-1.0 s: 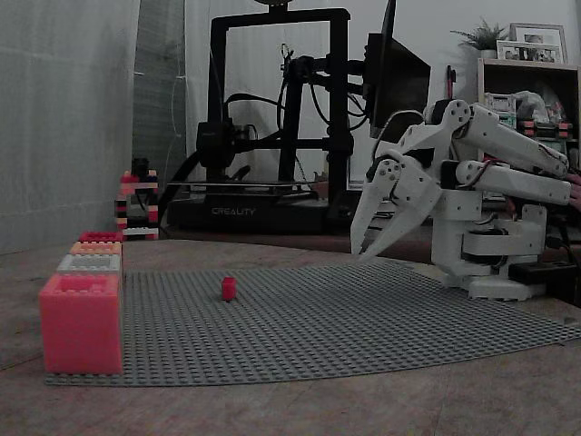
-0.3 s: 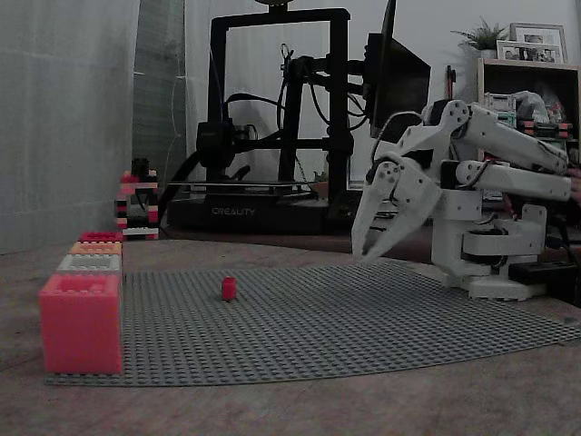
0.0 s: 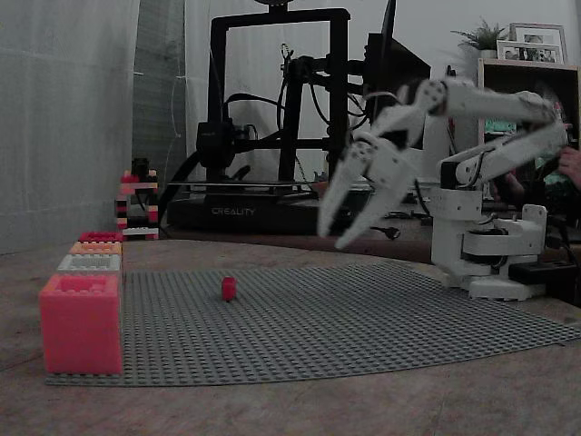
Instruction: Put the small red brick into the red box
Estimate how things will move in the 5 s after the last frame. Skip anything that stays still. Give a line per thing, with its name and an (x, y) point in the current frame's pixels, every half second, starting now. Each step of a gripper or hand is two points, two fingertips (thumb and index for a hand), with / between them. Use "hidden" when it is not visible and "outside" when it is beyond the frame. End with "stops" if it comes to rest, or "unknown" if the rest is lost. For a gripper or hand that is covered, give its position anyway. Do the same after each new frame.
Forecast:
small red brick: (229, 289) (229, 289) (229, 289) (227, 287) (203, 262) (137, 211) (115, 221) hidden hidden hidden hidden
human hand on the left: (497, 176)/(493, 180) (484, 172)/(478, 176) (478, 177)/(472, 182) (475, 182)/(469, 187) (476, 178)/(469, 183) outside outside (463, 137)/(453, 141) outside outside outside
human hand on the right: (565, 154)/(560, 152) (540, 134)/(534, 134) (533, 134)/(527, 134) (531, 135)/(523, 136) (527, 136)/(520, 138) (524, 139)/(516, 142) (522, 140)/(514, 144) (536, 132)/(527, 136) (565, 158)/(558, 158) (572, 173)/(566, 172) (573, 181)/(568, 179)
gripper: (333, 244)/(324, 238) (269, 259)/(248, 253) (244, 276)/(223, 273) (242, 294)/(223, 292) (209, 274)/(203, 272) (132, 220)/(128, 217) (110, 229)/(107, 225) (107, 234)/(94, 217) (229, 210)/(229, 210) (347, 238)/(347, 238) (358, 258)/(358, 258)

